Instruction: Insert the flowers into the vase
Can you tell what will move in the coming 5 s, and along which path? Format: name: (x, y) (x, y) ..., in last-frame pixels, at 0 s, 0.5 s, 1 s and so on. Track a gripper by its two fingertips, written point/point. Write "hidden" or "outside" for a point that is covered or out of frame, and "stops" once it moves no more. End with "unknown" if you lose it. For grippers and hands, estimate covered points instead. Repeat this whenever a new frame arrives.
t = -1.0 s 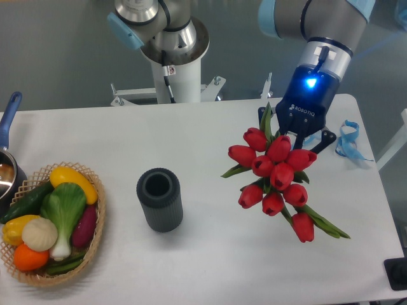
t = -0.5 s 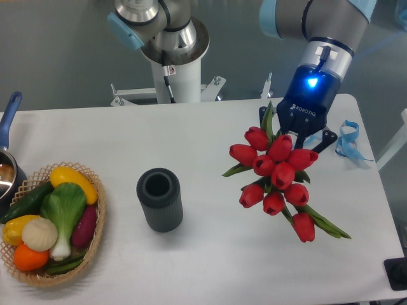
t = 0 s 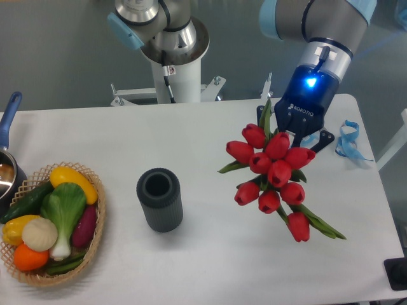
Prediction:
red tulip bouquet: (275, 170) (250, 150) (163, 127) (135, 134) (120, 139) (130, 149) (142, 161) (147, 171) (152, 181) (155, 187) (156, 184)
gripper: (280, 176)/(263, 169) (258, 166)/(242, 157) (173, 146)/(159, 133) (135, 153)/(124, 140) (129, 159)/(120, 146) (136, 165)/(127, 152) (150, 176)/(141, 163) (158, 189)/(149, 178) (161, 195)/(151, 182) (173, 201)/(150, 172) (189, 200)/(162, 171)

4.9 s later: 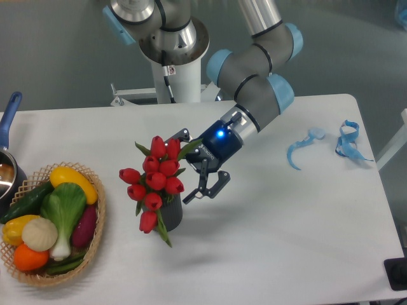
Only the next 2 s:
gripper: (185, 201)/(159, 171) (201, 190)/(173, 164) (285, 155)/(247, 141) (355, 112)/(310, 109) (369, 92)/(331, 82)

